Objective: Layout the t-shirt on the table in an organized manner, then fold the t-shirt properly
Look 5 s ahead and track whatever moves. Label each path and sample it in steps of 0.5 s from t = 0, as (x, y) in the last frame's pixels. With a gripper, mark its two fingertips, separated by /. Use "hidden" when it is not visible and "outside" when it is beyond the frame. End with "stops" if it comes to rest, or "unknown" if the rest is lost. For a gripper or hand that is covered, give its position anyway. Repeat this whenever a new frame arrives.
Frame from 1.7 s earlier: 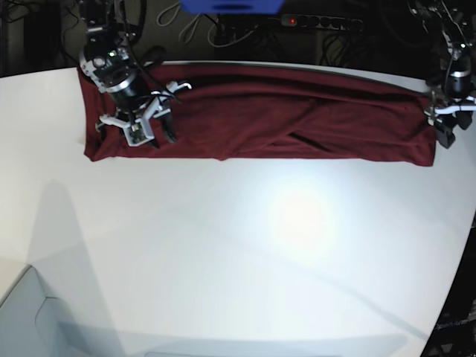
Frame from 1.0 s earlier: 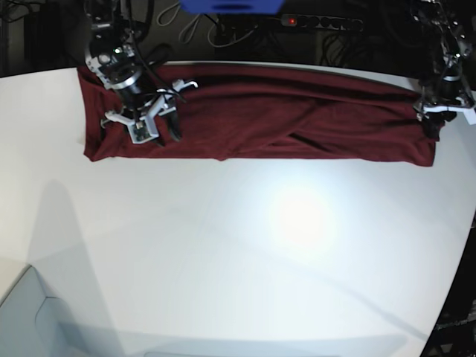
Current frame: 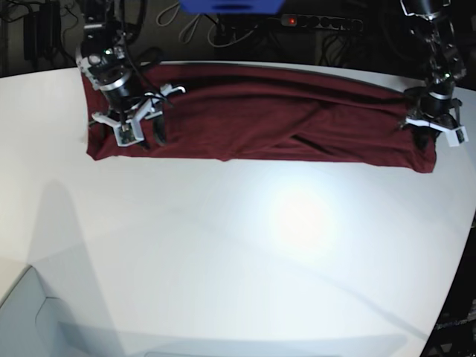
dark red t-shirt: (258, 118) (266, 121) (274, 124) (270, 125) (252, 121) (241, 119) (238, 118) stops
robot's left gripper: (423, 143)/(418, 145) (424, 150)/(421, 151) (443, 159)/(439, 161) (427, 181)/(422, 182) (338, 158)/(333, 156) (271, 161)/(266, 158) (262, 147)/(257, 144) (268, 144)/(250, 132) (253, 153)/(216, 121) (360, 179)/(319, 162) (363, 166)/(325, 151)
robot's right gripper: (166, 145)/(151, 150) (137, 141)/(122, 144) (116, 136)/(101, 138) (128, 130)/(113, 131) (128, 132)/(113, 133) (127, 132)/(112, 133) (126, 132)/(111, 133) (126, 132)/(111, 133) (116, 130)/(102, 130) (121, 116)/(93, 115) (137, 110)/(111, 108)

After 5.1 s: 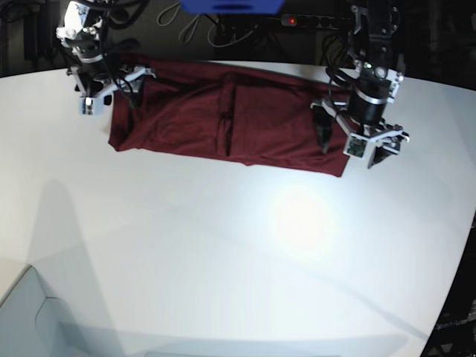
dark red t-shirt: (237, 116) (239, 117) (239, 117) (239, 117) (248, 119) (257, 121) (270, 124) (284, 129) (300, 133) (305, 131) (309, 131)
robot's left gripper: (363, 165)/(325, 151) (363, 165)/(325, 150) (363, 162)/(324, 147) (363, 162)/(324, 147) (377, 162)/(338, 149) (390, 159)/(352, 148) (392, 147)/(391, 147) (358, 149)/(357, 149) (359, 142)/(359, 142) (374, 148)/(374, 148) (396, 140)/(396, 140)
robot's right gripper: (139, 105)/(114, 103) (164, 102)/(139, 105) (167, 109)/(142, 112) (169, 115)/(144, 118) (164, 120)/(161, 121) (177, 134)/(174, 134) (212, 149)/(210, 150) (248, 154)/(246, 156) (320, 160)/(318, 163) (337, 153)/(336, 156) (358, 154)/(357, 157)

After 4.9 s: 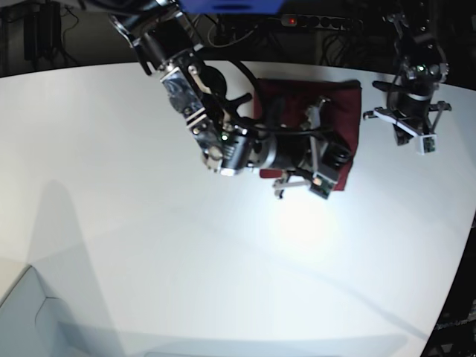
dark red t-shirt: (308, 132) (313, 130) (316, 129) (316, 129) (316, 129) (316, 129) (316, 128) (317, 127) (318, 125) (318, 125) (312, 125)
robot's left gripper: (398, 144)/(397, 144) (391, 137)/(391, 137) (390, 135)/(390, 135) (391, 135)/(391, 135) (392, 136)/(392, 136) (402, 141)/(402, 141) (457, 150)/(457, 150) (447, 143)/(447, 143) (378, 156)/(378, 156) (371, 144)/(371, 144) (368, 148)/(368, 148)
robot's right gripper: (349, 156)/(348, 159) (350, 157)/(349, 159) (375, 166)/(366, 185) (308, 142)/(295, 159) (297, 136)/(282, 152) (314, 138)/(312, 141) (364, 89)/(362, 96) (358, 93)/(348, 116) (265, 156)/(261, 160) (308, 144)/(307, 145) (290, 151)/(289, 152)

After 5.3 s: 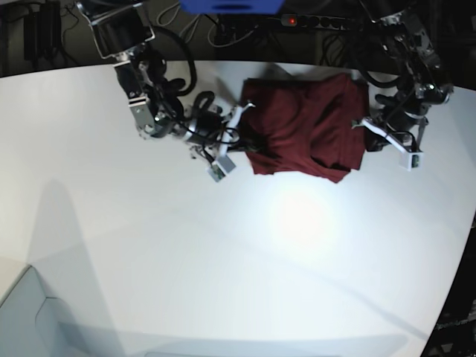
dark red t-shirt: (306, 126) (308, 124) (308, 124) (302, 124) (295, 124) (295, 124) (294, 124) (294, 124) (296, 125) (304, 125) (303, 125)
robot's left gripper: (368, 151)/(368, 151) (371, 158)/(371, 158) (372, 148)/(351, 147) (349, 144)/(329, 143) (372, 150)/(351, 148) (328, 147)/(308, 144) (343, 147)/(323, 145) (337, 144)/(327, 144) (339, 149)/(339, 149) (370, 148)/(370, 148) (369, 142)/(358, 143)
robot's right gripper: (261, 145)/(260, 145) (269, 148)/(268, 149) (269, 151)/(268, 152) (266, 150)/(265, 151) (266, 150)/(265, 151) (266, 151)/(265, 152) (266, 149)/(265, 150) (266, 149)/(265, 150) (265, 145)/(264, 146) stops

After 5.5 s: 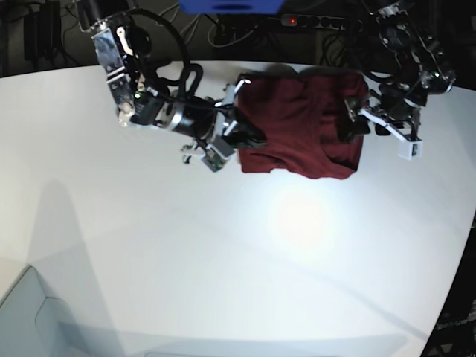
dark red t-shirt: (302, 124) (294, 124) (266, 145) (216, 140) (199, 147) (200, 147) (200, 147) (200, 147) (201, 147) (204, 148) (205, 149)
robot's left gripper: (375, 136)/(342, 139) (334, 142)/(307, 141) (282, 173)/(277, 171) (211, 178)/(210, 172) (191, 181)/(191, 174) (194, 210)/(191, 170) (283, 286)/(248, 249) (431, 129)/(410, 129) (439, 84)/(425, 85) (438, 90)/(424, 91) (401, 59)/(401, 59)
robot's right gripper: (262, 143)/(261, 144) (181, 158)/(180, 159) (50, 151)/(49, 152) (4, 124)/(3, 123) outside (1, 100)/outside (26, 99)/(24, 99) (88, 108)/(87, 108) (144, 111)/(143, 111) (157, 108)/(155, 109) (92, 78)/(90, 78)

